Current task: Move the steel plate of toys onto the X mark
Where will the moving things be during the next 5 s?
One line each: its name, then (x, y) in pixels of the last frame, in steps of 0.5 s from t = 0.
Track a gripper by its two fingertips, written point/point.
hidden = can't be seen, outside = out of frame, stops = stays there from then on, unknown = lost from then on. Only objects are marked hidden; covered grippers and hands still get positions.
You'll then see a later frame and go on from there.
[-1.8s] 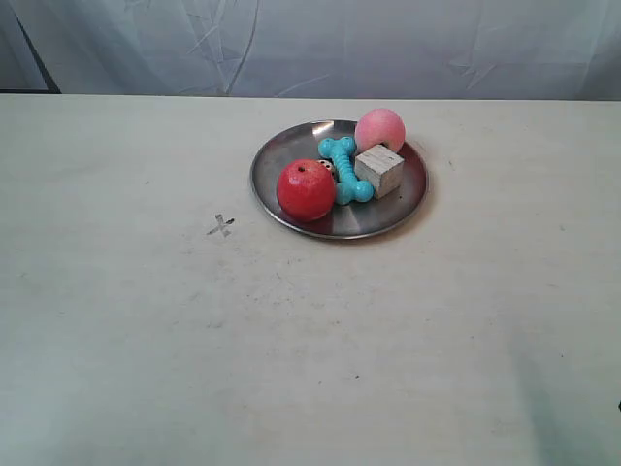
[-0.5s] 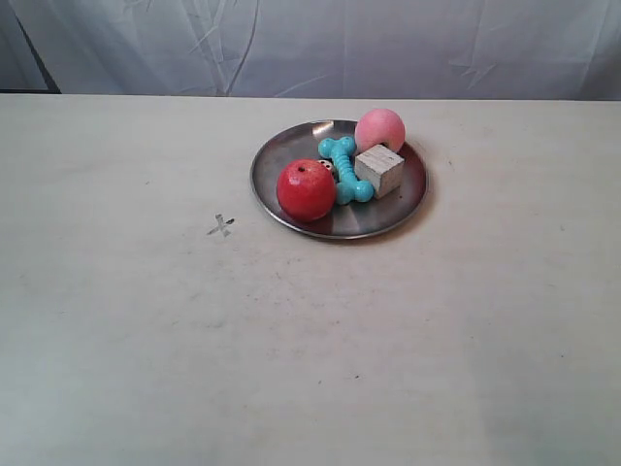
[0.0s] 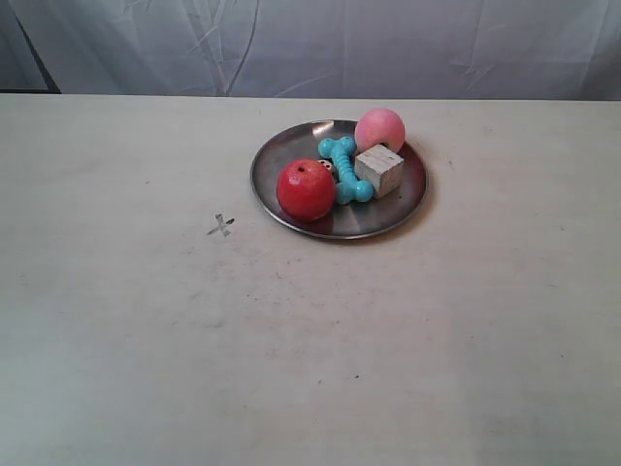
round steel plate of toys: (339, 179) (339, 179) (339, 179) (339, 179) (339, 179) (339, 179) (339, 179) (338, 176) (324, 178) (273, 193) (222, 209)
robot's left gripper: outside outside (134, 107)/(135, 107) (224, 170)/(224, 170) (230, 168)/(236, 161) (232, 187)/(246, 173) (263, 185)/(276, 171) (265, 184)/(274, 176) (265, 184)/(267, 183) (243, 190)/(245, 189) (144, 209)/(148, 207)
robot's right gripper: outside outside (444, 127)/(444, 127) (436, 156)/(436, 156) (432, 192)/(443, 202) (420, 183)/(441, 200) (417, 183)/(438, 199) (407, 195)/(415, 203) (404, 200)/(405, 201) (395, 205)/(397, 207) (310, 218)/(314, 220)

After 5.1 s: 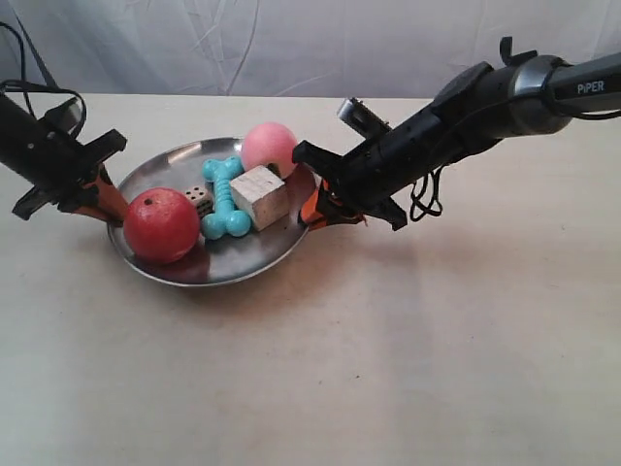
round steel plate of toys: (212, 212) (205, 237) (203, 248) (197, 248) (190, 260) (187, 268) stops
robot's left gripper: (127, 222)/(131, 219) (116, 260)/(121, 257) (116, 260)/(120, 258) (109, 260)/(113, 258) (94, 257)/(113, 247) (94, 255)/(113, 245) (95, 253)/(114, 243) (63, 224)/(76, 216) outside outside outside
robot's right gripper: (298, 223)/(302, 225) (289, 258)/(293, 260) (290, 258)/(294, 259) (289, 260)/(293, 261) (286, 264)/(289, 265) (286, 264)/(289, 265) (273, 256)/(302, 266) (320, 222)/(350, 235) (408, 142)/(408, 142) (572, 66)/(572, 66) outside

